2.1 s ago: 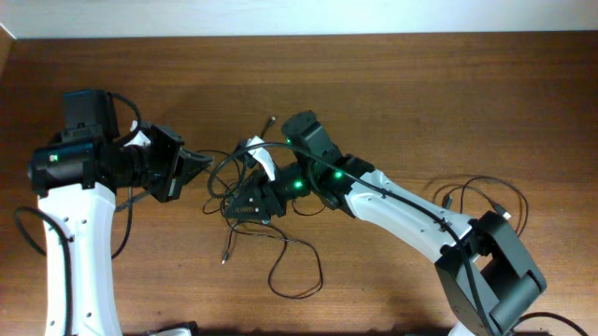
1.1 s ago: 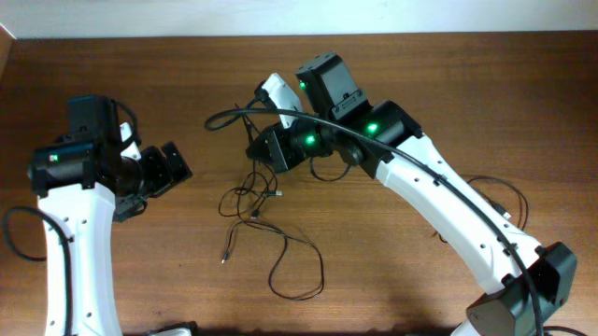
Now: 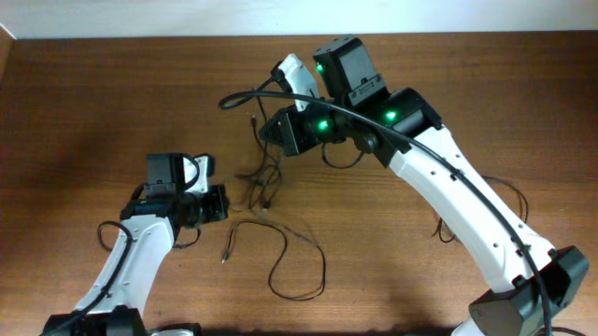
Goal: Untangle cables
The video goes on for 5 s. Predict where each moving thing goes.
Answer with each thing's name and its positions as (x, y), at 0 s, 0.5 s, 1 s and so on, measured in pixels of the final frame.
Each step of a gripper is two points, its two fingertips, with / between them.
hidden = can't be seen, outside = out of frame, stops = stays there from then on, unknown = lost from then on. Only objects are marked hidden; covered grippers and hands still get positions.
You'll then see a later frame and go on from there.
long thin black cable: (275, 233) (266, 230) (267, 230) (267, 230) (267, 230) (266, 234) (263, 240) (263, 244) (318, 215) (383, 150) (417, 124)
doubled-over black cable: (263, 170) (281, 171) (291, 179) (275, 176) (272, 168) stops
robot's left gripper: (226, 203)/(226, 203) (199, 214)/(200, 213) (212, 184)/(212, 184) (216, 196)/(216, 196) (216, 198)/(217, 198) stops
robot's right gripper: (263, 133)/(263, 133) (324, 112)/(324, 112) (357, 146)/(357, 146) (313, 173)/(340, 165) (268, 227)/(288, 207) (250, 240)/(264, 218) (256, 227)/(256, 226) (252, 225)/(252, 225) (289, 160)/(289, 160) (398, 78)/(398, 78) (460, 47)/(460, 46)

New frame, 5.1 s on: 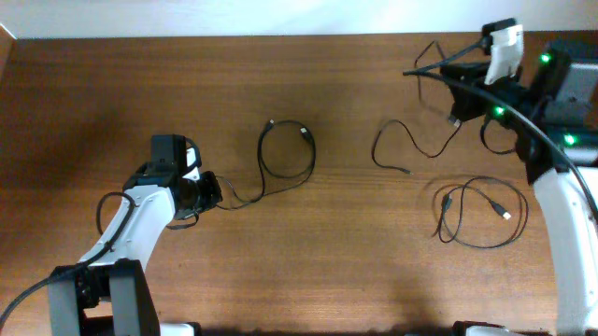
long thin black cable: (422, 121) (416, 142) (409, 162) (408, 169) (411, 167) stops
doubled-over black cable: (275, 169) (275, 169) (275, 169) (273, 170) (270, 171) (269, 171) (269, 171) (263, 179) (256, 188) stops
robot's left gripper: (212, 199)/(212, 199) (212, 199)/(212, 199) (212, 199)/(212, 199) (213, 202)/(213, 202) (194, 203)/(231, 186) (112, 183)/(143, 148) (97, 191)/(125, 153) stops
robot's right gripper: (441, 74)/(441, 73) (406, 147)/(406, 147) (415, 148)/(424, 149) (420, 151)/(437, 152) (353, 166)/(366, 163) (262, 191)/(286, 165) (237, 193)/(262, 162) (239, 219)/(257, 192) (231, 232)/(249, 204) (222, 214)/(245, 184) (244, 194)/(273, 169)

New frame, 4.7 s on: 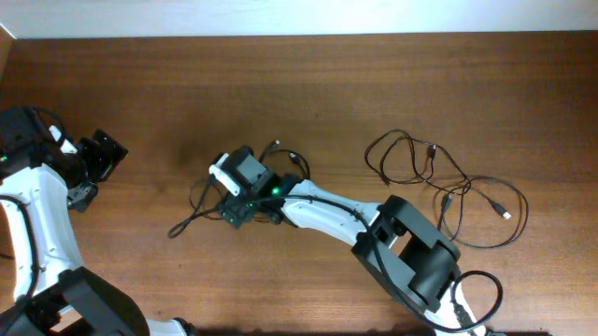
doubled-over black cable: (257, 188) (257, 189) (253, 190) (250, 190) (249, 191) (245, 195) (241, 198) (235, 200) (234, 198) (236, 181) (330, 177)
robot's right gripper: (220, 208)/(245, 177) (237, 204)/(256, 185) (231, 206)/(248, 187) (224, 226)/(241, 203) (239, 211)/(259, 181) (235, 226)/(249, 197) (229, 237)/(245, 201) (225, 241)/(240, 205) (231, 230)/(237, 213) (247, 227)/(247, 227) (335, 163)/(336, 163)

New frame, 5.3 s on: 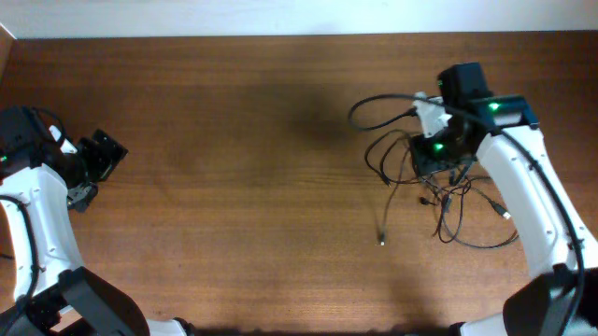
doubled-over black cable: (423, 182) (447, 190) (450, 191) (446, 189) (433, 184) stops
robot's left gripper: (97, 190)/(125, 152) (97, 191)/(125, 153) (97, 190)/(125, 153) (97, 191)/(125, 153) (97, 190)/(125, 152) (97, 190)/(125, 153) (97, 190)/(125, 153) (118, 165)/(154, 132) (125, 119)/(166, 94) (169, 178)/(208, 163) (176, 223)/(215, 209)
robot's right gripper: (419, 162)/(419, 162) (471, 164)/(471, 164) (487, 150)/(531, 163) (459, 166)/(488, 193) (413, 169)/(450, 183) (439, 161)/(483, 170) stops

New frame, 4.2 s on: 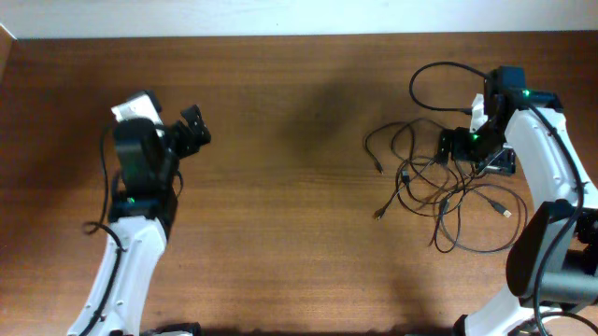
robot's left gripper: (153, 125)/(194, 108) (174, 204)/(213, 189) (175, 226)/(214, 212) (170, 206)/(218, 205) stops
robot's right gripper: (440, 161)/(484, 169) (440, 161)/(484, 169) (440, 160)/(484, 169) (440, 160)/(484, 169) (440, 160)/(484, 169) (440, 160)/(484, 169) (469, 133)/(522, 143) (507, 151)/(575, 162) (526, 240)/outside (503, 242)/(573, 249) (452, 195)/(517, 185)

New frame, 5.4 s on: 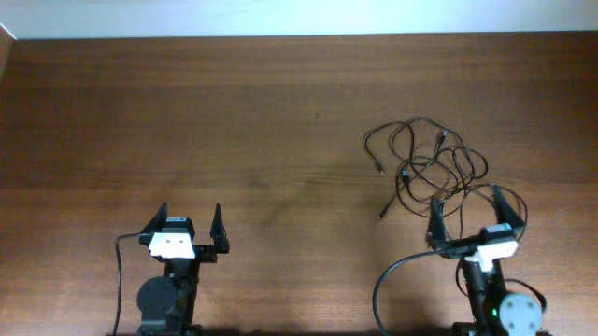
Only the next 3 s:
robot's right gripper: (434, 198)/(489, 188) (423, 208)/(473, 198) stops

